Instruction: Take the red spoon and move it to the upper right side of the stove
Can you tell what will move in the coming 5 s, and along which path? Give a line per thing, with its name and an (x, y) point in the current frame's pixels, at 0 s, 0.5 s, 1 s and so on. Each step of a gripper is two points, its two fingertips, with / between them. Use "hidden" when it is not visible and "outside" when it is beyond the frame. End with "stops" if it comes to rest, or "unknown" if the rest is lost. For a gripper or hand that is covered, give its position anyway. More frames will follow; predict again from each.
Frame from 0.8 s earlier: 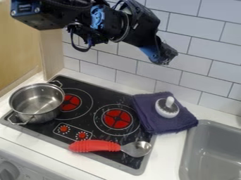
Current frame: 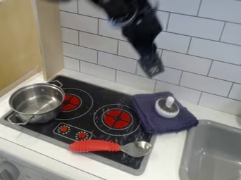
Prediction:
red-handled metal spoon: (110, 148) (110, 148) (110, 148) (110, 148) (110, 148) (110, 148) (110, 148) (110, 148) (109, 152) (113, 142) (136, 105)
black robot gripper: (156, 75)/(158, 69) (153, 57)/(155, 50) (145, 67)/(148, 60) (124, 99)/(128, 90) (110, 123)/(116, 113) (109, 137)/(114, 124) (107, 151)/(113, 135) (107, 161)/(111, 146) (106, 161)/(109, 151) (108, 152)/(111, 144) (130, 112)/(133, 106)

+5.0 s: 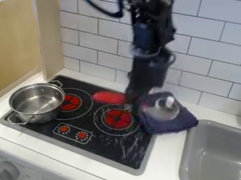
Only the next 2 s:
red-handled metal spoon: (136, 105) (131, 86) (111, 78) (104, 83) (96, 89)
black robot gripper: (130, 112)/(133, 106) (129, 93)/(131, 87) (110, 85)/(112, 79) (102, 90)/(105, 84) (95, 96)/(97, 90)

